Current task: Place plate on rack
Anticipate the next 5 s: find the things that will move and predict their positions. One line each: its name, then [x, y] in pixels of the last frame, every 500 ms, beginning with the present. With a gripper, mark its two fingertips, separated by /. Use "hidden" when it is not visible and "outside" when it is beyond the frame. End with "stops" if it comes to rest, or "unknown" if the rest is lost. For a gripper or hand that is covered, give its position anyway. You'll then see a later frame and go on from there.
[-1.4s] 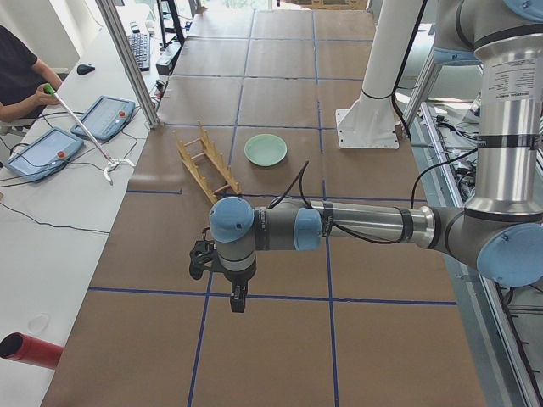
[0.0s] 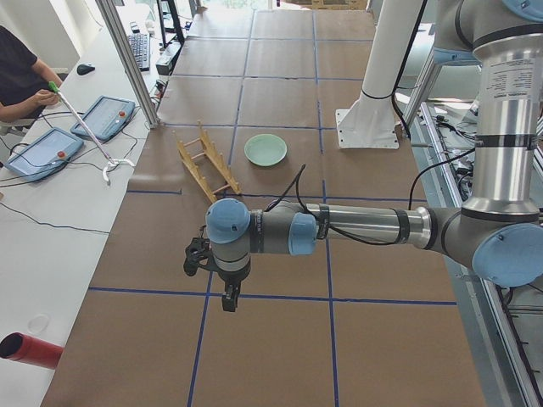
light green plate: [266, 150] [266, 150] [266, 150] [266, 150] [266, 150] [266, 150] [266, 150] [266, 150] [255, 139] [240, 121] [220, 108]
robot gripper: [228, 311]/[231, 304] [234, 249]/[235, 244] [239, 188]/[240, 183] [245, 143]/[245, 138] [254, 140]/[254, 136] [260, 139]/[260, 135] [261, 140]/[261, 136] [262, 140]/[262, 136] [252, 127]/[252, 124] [237, 108]/[237, 105] [218, 96]/[217, 92]

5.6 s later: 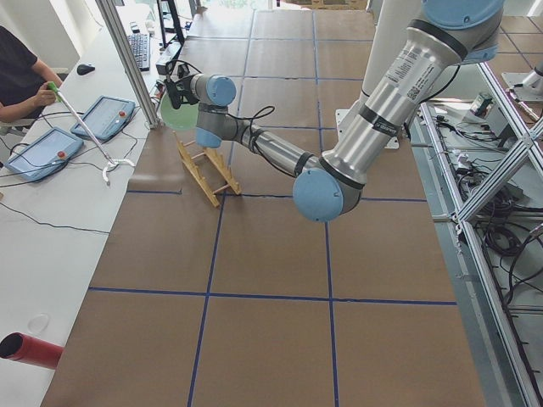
light green plate: [182, 109] [180, 114] [180, 118] [184, 124] [187, 129] stops
robot gripper: [176, 108]/[174, 103] [174, 115]/[172, 110] [175, 119]/[173, 114] [179, 123]/[176, 119] [182, 127]/[180, 123] [179, 127]/[177, 122] [173, 138]/[172, 133] [183, 193]/[185, 189] [193, 249]/[197, 245] [208, 281]/[212, 277] [226, 297]/[228, 292]

